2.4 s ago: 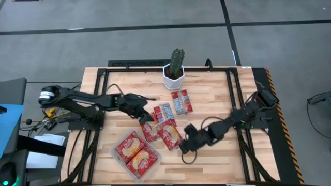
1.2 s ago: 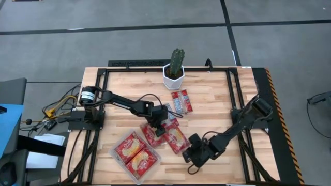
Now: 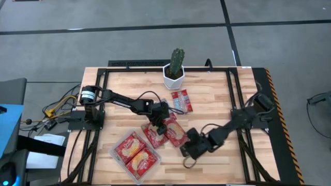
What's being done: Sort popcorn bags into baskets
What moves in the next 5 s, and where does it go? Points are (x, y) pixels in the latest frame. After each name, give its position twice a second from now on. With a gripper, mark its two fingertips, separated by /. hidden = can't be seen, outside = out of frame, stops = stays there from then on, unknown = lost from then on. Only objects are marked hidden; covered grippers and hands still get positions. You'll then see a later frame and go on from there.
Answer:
red popcorn bag: (175, 133) (176, 134) (176, 134) (175, 133) (174, 133) (167, 133) (160, 133) (155, 136) (150, 140) (147, 148) (144, 157)
robot's left gripper: (163, 128)/(166, 132) (164, 127)/(167, 132) (164, 129)/(167, 134) (164, 129)/(166, 134) (163, 131)/(165, 135) (158, 137)/(161, 140) (153, 133)/(155, 136) (143, 123)/(145, 127) (133, 119)/(135, 122) (128, 111)/(129, 113) (125, 107)/(127, 110)
robot's right gripper: (182, 146)/(186, 144) (186, 148)/(194, 149) (178, 140)/(185, 143) (177, 135)/(183, 137) (180, 135)/(180, 135) (176, 135)/(176, 135) (168, 137)/(168, 137) (157, 133)/(157, 133) (148, 137)/(148, 137) (142, 154)/(142, 154) (141, 173)/(141, 173)

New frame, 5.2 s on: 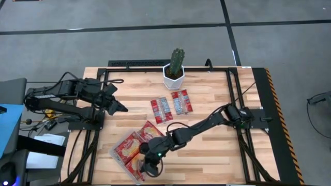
robot's left gripper: (125, 107)/(127, 110) (124, 104)/(127, 107) (123, 103)/(127, 106) (123, 102)/(127, 104) (125, 103)/(129, 106) (125, 103)/(129, 106) (125, 103)/(129, 105) (125, 105)/(129, 108) (142, 130)/(142, 130) (155, 149)/(155, 149) (150, 160)/(150, 160)
robot's right gripper: (141, 173)/(141, 172) (149, 168)/(149, 167) (152, 158)/(152, 156) (159, 152)/(159, 152) (153, 157)/(153, 156) (155, 152)/(155, 152) (153, 157)/(153, 156) (155, 154)/(155, 154) (172, 150)/(172, 150) (183, 150)/(183, 149) (183, 149)/(183, 149)

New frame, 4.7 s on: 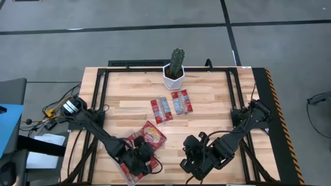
red popcorn bag: (151, 136) (151, 136) (151, 136) (151, 136) (151, 136) (152, 136) (152, 135) (151, 133) (149, 130) (146, 127) (140, 125)
robot's left gripper: (155, 155)/(155, 155) (146, 162)/(146, 162) (138, 144)/(139, 146) (133, 124)/(137, 130) (134, 127)/(136, 131) (136, 125)/(139, 129) (142, 127)/(144, 131) (144, 132)/(145, 134) (143, 133)/(145, 135) (145, 132)/(147, 134) (142, 121)/(141, 120)
robot's right gripper: (183, 150)/(183, 149) (181, 150)/(182, 149) (161, 154)/(166, 151) (159, 149)/(167, 149) (157, 145)/(163, 148) (153, 145)/(159, 149) (155, 142)/(161, 146) (154, 135)/(160, 138) (155, 133)/(156, 133) (154, 132)/(154, 132) (148, 124)/(148, 124)

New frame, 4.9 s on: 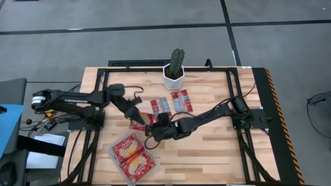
red popcorn bag: (142, 122) (129, 136) (128, 148) stops
robot's left gripper: (145, 124)/(144, 124) (127, 105)/(122, 104) (114, 91)/(109, 91) (114, 90)/(110, 90) (115, 90)/(111, 90) (118, 93)/(120, 93) (145, 101)/(148, 103) (147, 97)/(150, 96) (156, 88)/(156, 87) (155, 69)/(148, 71) (152, 68)/(155, 70)
robot's right gripper: (150, 125)/(150, 125) (140, 136)/(140, 136) (138, 151)/(139, 151) (138, 150)/(139, 149) (136, 145)/(139, 141) (152, 129)/(156, 125) (177, 116)/(185, 114) (185, 107)/(193, 105) (190, 99)/(197, 97) (189, 100)/(195, 99) (185, 95)/(191, 93)

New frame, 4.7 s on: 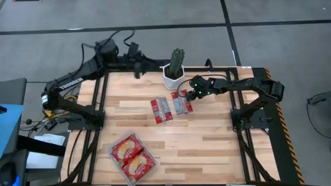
red and blue popcorn bag: (182, 102) (182, 102) (182, 102) (182, 102) (182, 102) (182, 102) (182, 102) (180, 104) (175, 100) (166, 109) (153, 128)
robot's left gripper: (158, 62)/(158, 65) (156, 72)/(159, 74) (160, 71)/(162, 72) (160, 62)/(161, 64) (158, 56)/(157, 56) (158, 56)/(157, 58) (157, 56)/(157, 56) (155, 55)/(155, 56) (153, 58)/(153, 57) (152, 62)/(150, 59) (135, 58)/(130, 55)
robot's right gripper: (188, 97)/(194, 96) (186, 97)/(192, 95) (187, 97)/(192, 95) (188, 100)/(194, 98) (187, 99)/(192, 97) (187, 102)/(192, 100) (185, 103)/(190, 101) (186, 104)/(186, 104) (180, 99)/(180, 99) (177, 104)/(177, 104) (162, 127)/(162, 126)

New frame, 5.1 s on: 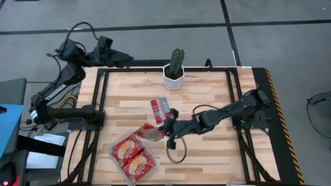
red and blue popcorn bag: (151, 132) (142, 143) (133, 153) (128, 156) (127, 155) stops
robot's left gripper: (132, 58)/(126, 54) (122, 57)/(116, 55) (123, 63)/(118, 62) (124, 69)/(120, 67) (124, 69)/(121, 68) (125, 74)/(123, 73) (118, 84)/(120, 85) (110, 84)/(111, 86) stops
robot's right gripper: (158, 129)/(158, 129) (141, 137)/(141, 137) (131, 141)/(131, 141) (131, 145)/(131, 144) (135, 150)/(134, 146) (138, 155)/(138, 146) (142, 164)/(141, 155) (139, 163)/(137, 158) (137, 165)/(136, 164) (137, 165)/(137, 164) (134, 157)/(133, 155)

